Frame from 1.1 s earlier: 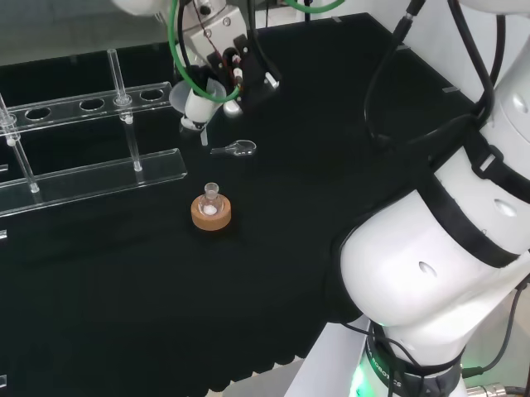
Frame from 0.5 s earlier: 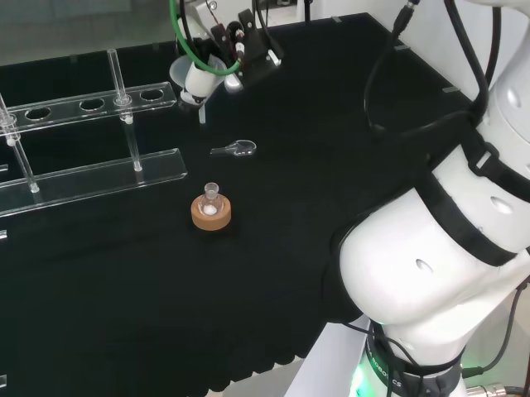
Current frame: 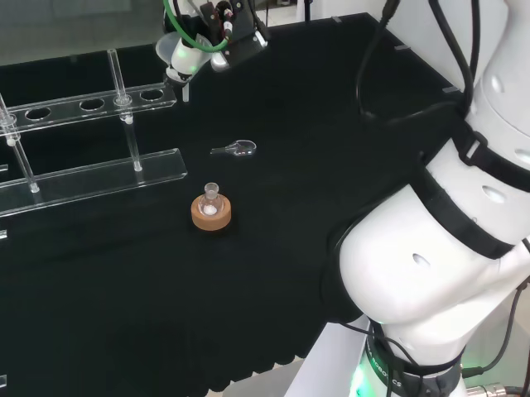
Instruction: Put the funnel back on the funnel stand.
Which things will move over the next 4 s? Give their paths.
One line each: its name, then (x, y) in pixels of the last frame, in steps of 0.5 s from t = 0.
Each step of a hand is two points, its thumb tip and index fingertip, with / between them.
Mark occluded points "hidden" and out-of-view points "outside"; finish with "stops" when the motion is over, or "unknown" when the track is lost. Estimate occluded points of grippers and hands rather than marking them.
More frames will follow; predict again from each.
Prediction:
translucent plastic funnel: (183, 58) (172, 55) (161, 52) (152, 52) (150, 59) (147, 66) (147, 74) (149, 87) (150, 88)
robot hand: (171, 83)/(174, 31) (161, 78)/(164, 30) (150, 74)/(155, 28) (140, 73)/(146, 28) (139, 81)/(143, 34) (137, 87)/(139, 40) (137, 90)/(136, 43) (135, 93)/(131, 41) (134, 97)/(132, 39)

